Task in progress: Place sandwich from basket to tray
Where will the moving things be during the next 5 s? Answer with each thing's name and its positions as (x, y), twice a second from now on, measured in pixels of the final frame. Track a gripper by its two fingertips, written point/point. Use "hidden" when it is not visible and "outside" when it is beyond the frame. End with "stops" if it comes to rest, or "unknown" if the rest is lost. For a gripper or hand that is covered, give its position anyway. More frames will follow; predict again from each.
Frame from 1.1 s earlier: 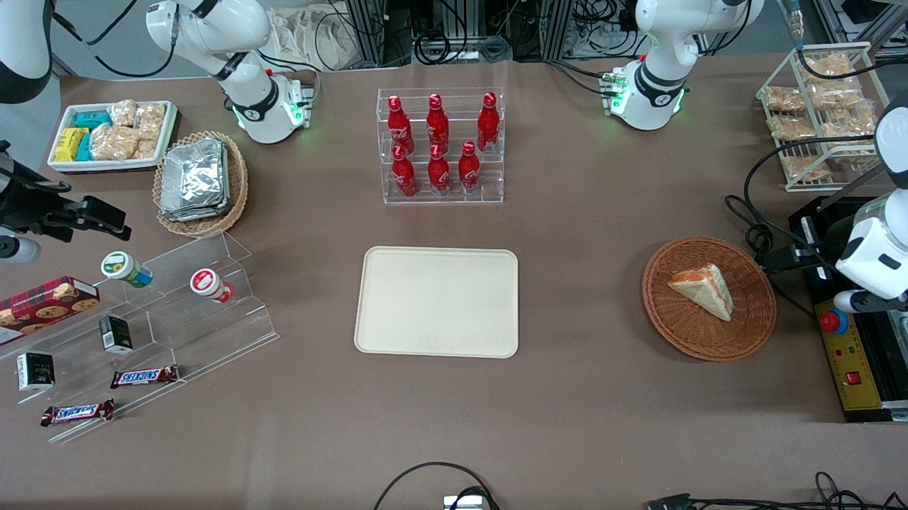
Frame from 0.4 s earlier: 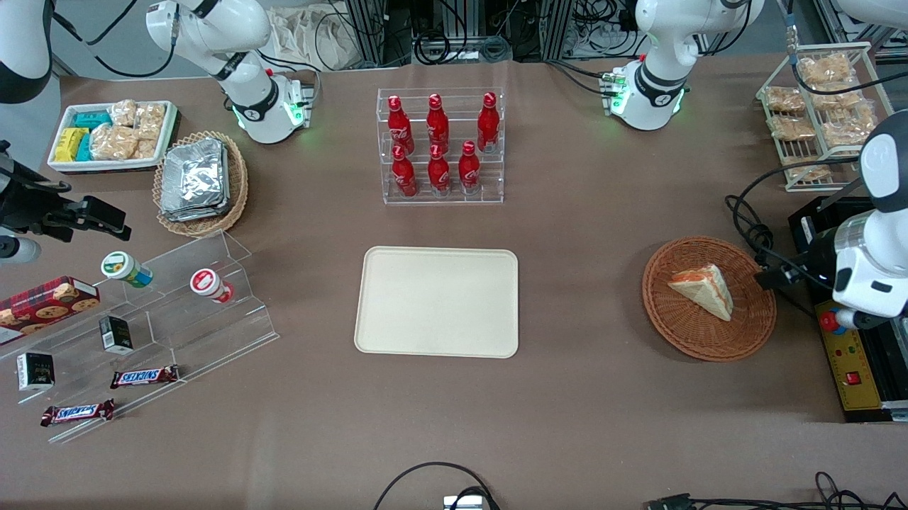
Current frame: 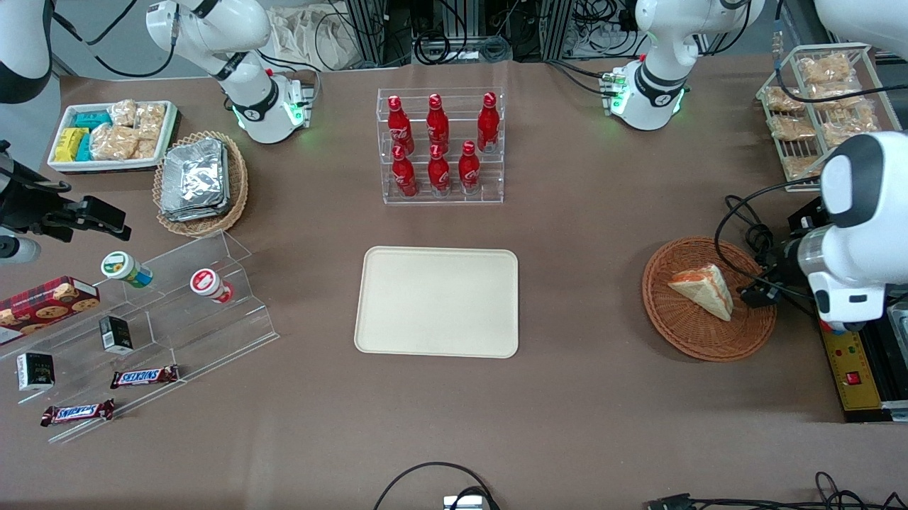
triangular wrapped sandwich: (704, 290) (704, 290) (704, 290) (704, 290) (704, 290) (706, 292) (722, 306) hidden hidden hidden hidden
gripper: (743, 291)/(772, 254) (718, 299)/(734, 260) (693, 292)/(709, 257) (700, 288)/(717, 254) (696, 295)/(713, 262) (697, 293)/(704, 278) (721, 298)/(730, 288) (696, 311)/(706, 306) (546, 280)/(555, 279) (494, 287)/(502, 286) (488, 293)/(509, 291)

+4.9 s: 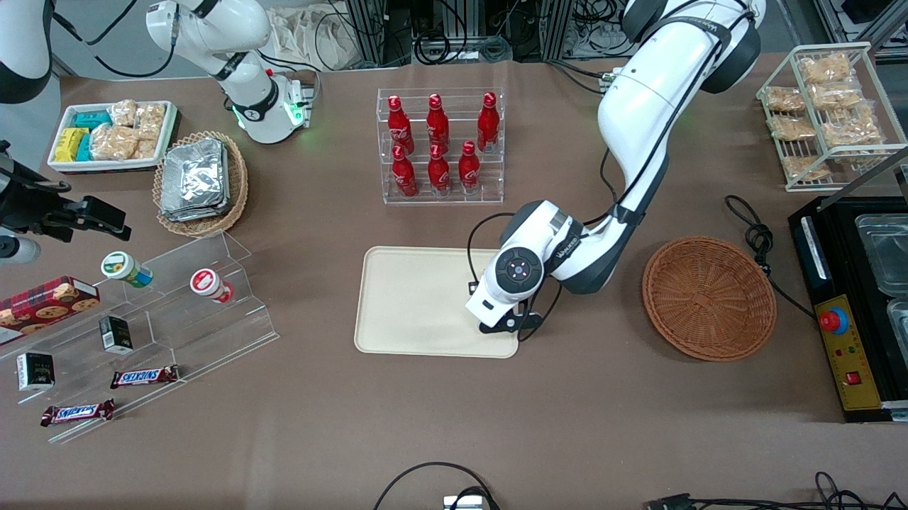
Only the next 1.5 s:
gripper: (493, 292)/(506, 290) (482, 297)/(520, 291) (538, 300)/(581, 285) (614, 274)/(661, 264)

